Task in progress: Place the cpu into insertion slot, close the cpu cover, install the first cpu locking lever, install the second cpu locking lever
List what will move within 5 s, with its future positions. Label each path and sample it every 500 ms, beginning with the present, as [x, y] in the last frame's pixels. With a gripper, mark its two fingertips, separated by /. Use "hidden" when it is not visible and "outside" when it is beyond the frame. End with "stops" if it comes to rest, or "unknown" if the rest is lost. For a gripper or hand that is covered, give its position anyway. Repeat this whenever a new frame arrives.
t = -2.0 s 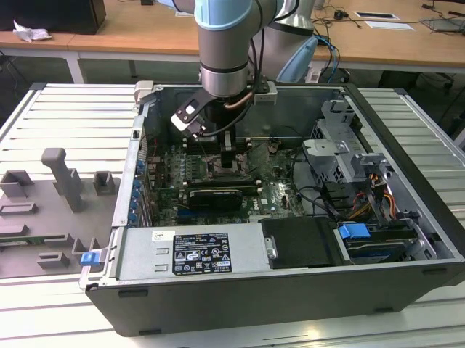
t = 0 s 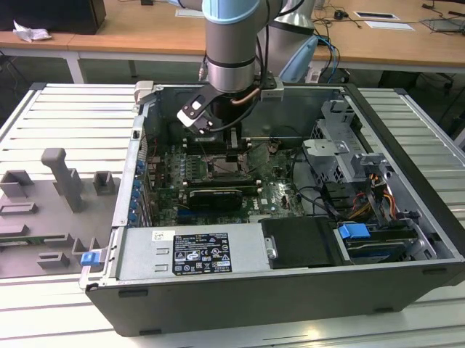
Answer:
gripper: [232, 163]/[232, 163] [234, 163]/[234, 163] [235, 160]/[235, 160] [235, 157]/[235, 156] [236, 156]/[236, 155] [236, 151]/[236, 151] [238, 149]/[238, 149] [239, 149]/[239, 149] [241, 148]/[241, 148] [243, 145]/[243, 145] [246, 145]/[246, 145]

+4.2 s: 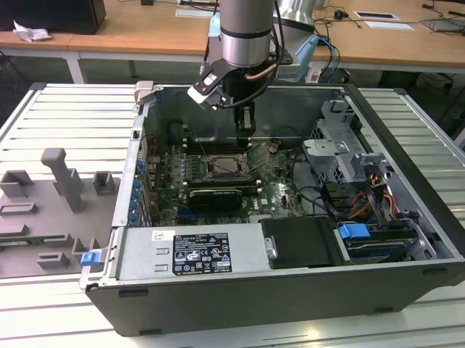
gripper: [242, 148]/[242, 148] [244, 145]/[244, 145] [248, 145]/[248, 145] [254, 145]/[254, 144] [258, 145]/[258, 144] [262, 145]/[262, 145] [263, 146]/[263, 146] [264, 147]/[264, 147] [271, 148]/[271, 148] [277, 151]/[277, 151] [276, 154]/[276, 154]

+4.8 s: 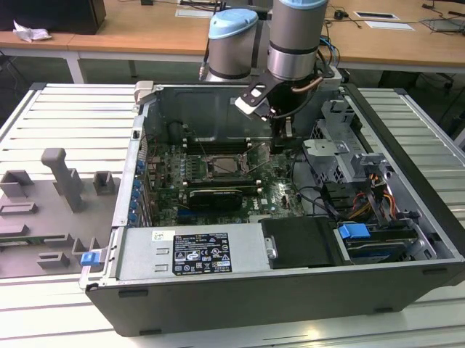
metal CPU socket cover: [256, 157] [254, 157] [253, 156] [251, 155] [250, 155] [248, 154] [247, 154] [246, 154] [244, 154] [238, 157] [228, 164]
gripper: [276, 153]/[276, 153] [273, 154]/[273, 154] [272, 152]/[271, 152] [267, 152]/[267, 152] [265, 152]/[265, 152] [264, 152]/[264, 152] [262, 152]/[262, 152] [260, 152]/[260, 152] [258, 152]/[258, 152] [251, 152]/[251, 152] [243, 155]/[243, 154]

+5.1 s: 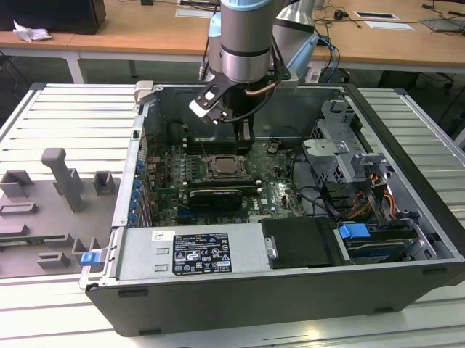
gripper: [242, 156]/[242, 156] [236, 158]/[236, 158] [228, 159]/[228, 158] [224, 159]/[224, 159] [224, 159]/[224, 159] [224, 158]/[224, 158] [224, 157]/[224, 156] [224, 153]/[224, 153] [224, 148]/[224, 148] stops

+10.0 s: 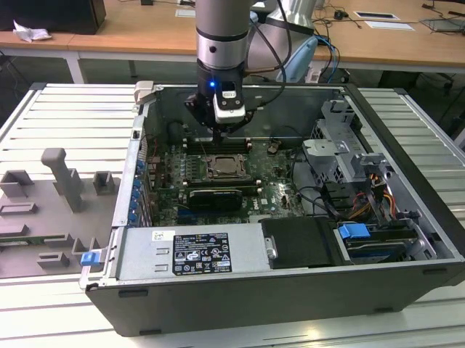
gripper: [218, 146]/[218, 146] [218, 146]/[217, 146] [217, 146]/[217, 146] [217, 147]/[217, 146] [215, 147]/[215, 147] [214, 147]/[214, 147] [214, 147]/[214, 147] [207, 147]/[207, 147] [197, 147]/[197, 147] [192, 146]/[192, 146] [192, 141]/[191, 141]

